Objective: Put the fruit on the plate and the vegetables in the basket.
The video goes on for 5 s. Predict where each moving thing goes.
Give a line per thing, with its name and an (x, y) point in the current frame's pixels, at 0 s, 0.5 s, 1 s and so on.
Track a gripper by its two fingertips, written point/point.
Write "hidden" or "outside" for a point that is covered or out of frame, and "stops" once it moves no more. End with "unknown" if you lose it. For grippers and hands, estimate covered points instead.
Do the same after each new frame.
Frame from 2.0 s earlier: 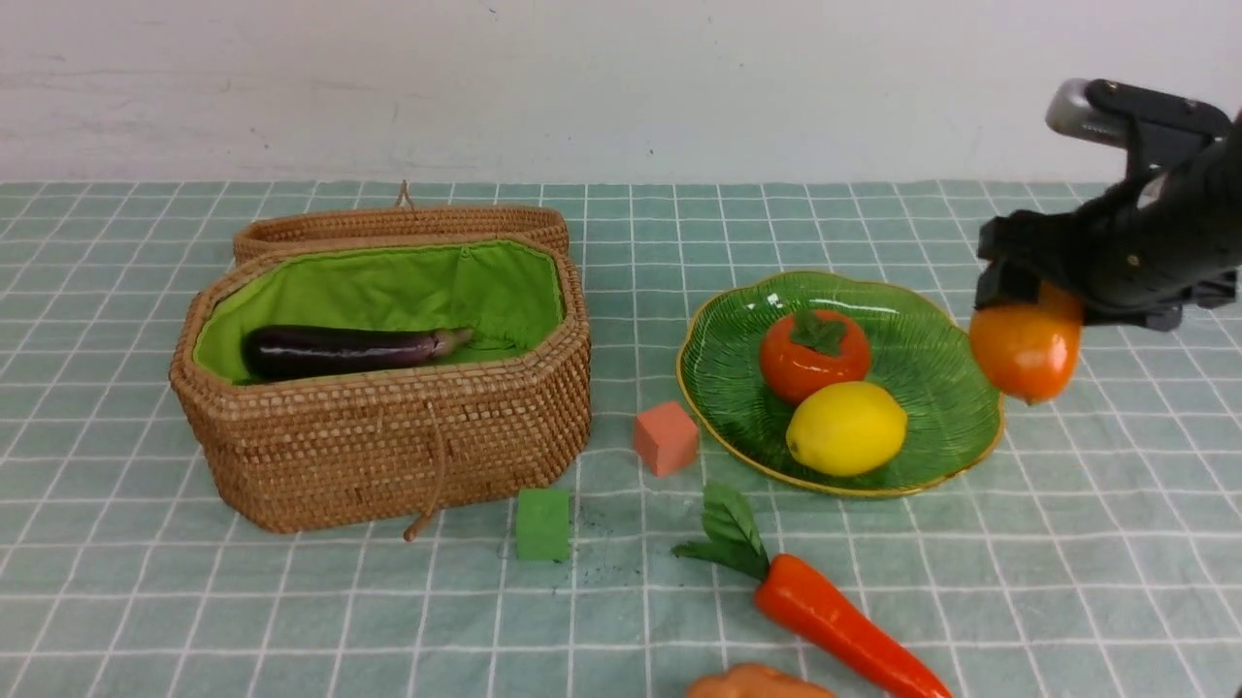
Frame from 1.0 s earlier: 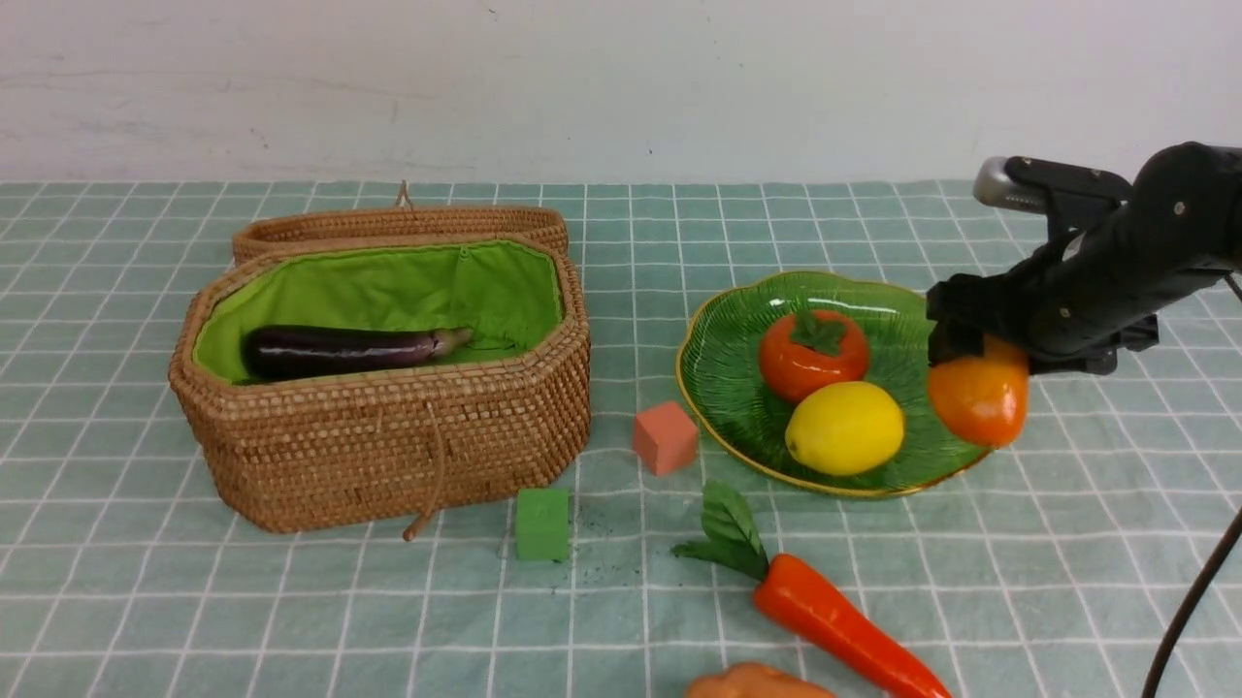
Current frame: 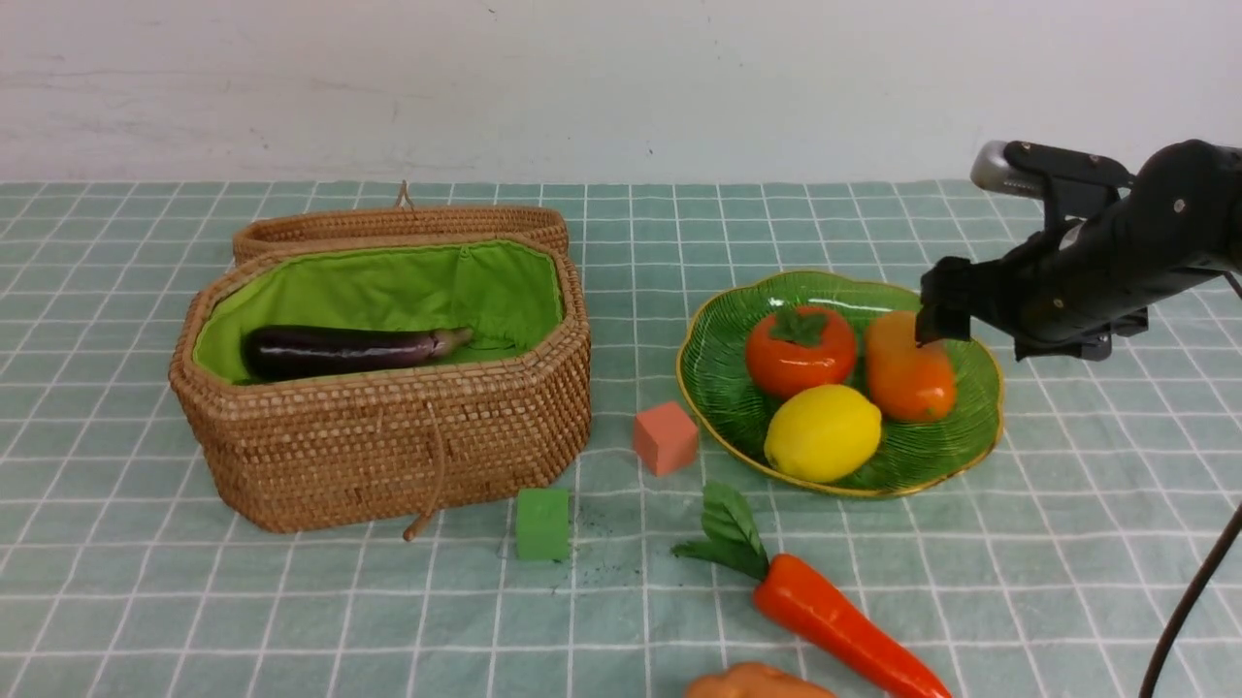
carrot with green leaves: (819, 605) (819, 605) (819, 605) (810, 523) (703, 459) (573, 404) (443, 350) (417, 339) stops
brown potato: (761, 694) (761, 694) (761, 694) (761, 694) (761, 694) (761, 694) (761, 694) (761, 694) (761, 694) (622, 453) (439, 149)
robot's right gripper: (921, 330)/(1012, 341) (851, 408)/(932, 364) (809, 610)/(854, 557) (806, 618)/(836, 580) (546, 219)/(579, 188) (393, 231)/(439, 187) (483, 349)/(511, 267) (742, 606)/(761, 515) outside (669, 696)/(698, 626) (392, 208)/(455, 147)

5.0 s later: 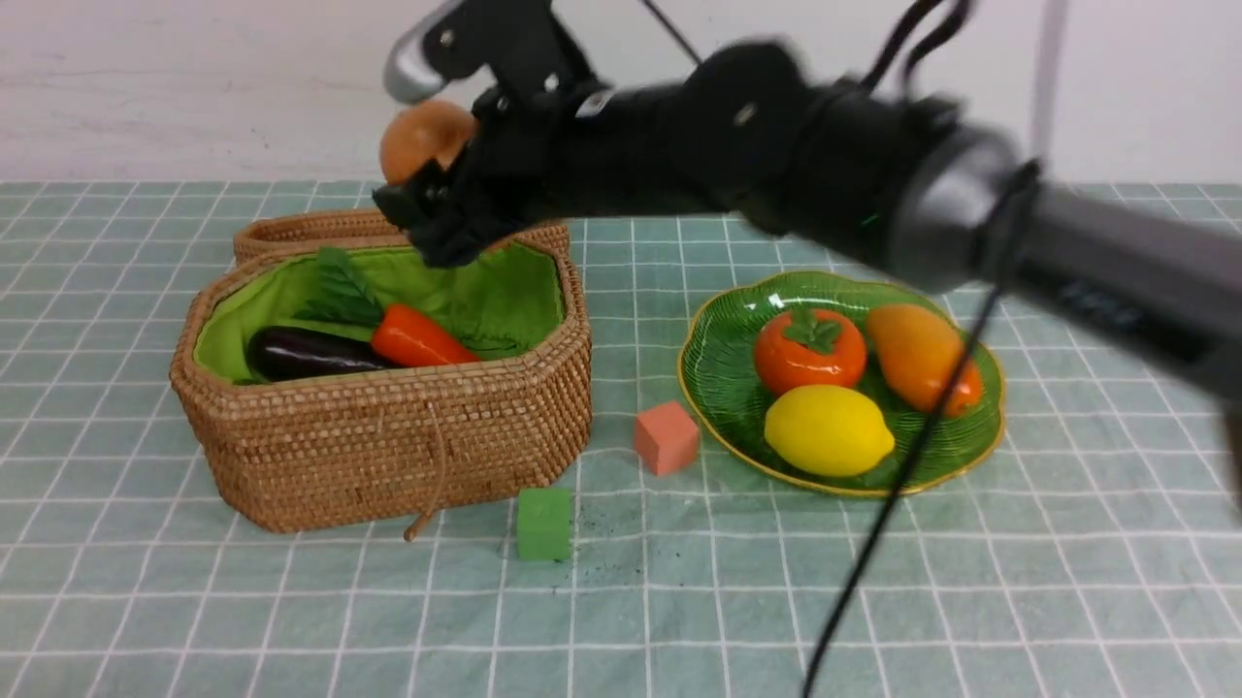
brown potato: (439, 149) (446, 330) stops
robot's right gripper: (392, 208)/(455, 147) (373, 351)/(437, 282) (594, 312)/(607, 293) (860, 184)/(860, 184) (1043, 424)/(1044, 424) (1064, 466)/(1067, 464) (1182, 423)/(1186, 420) outside outside outside outside

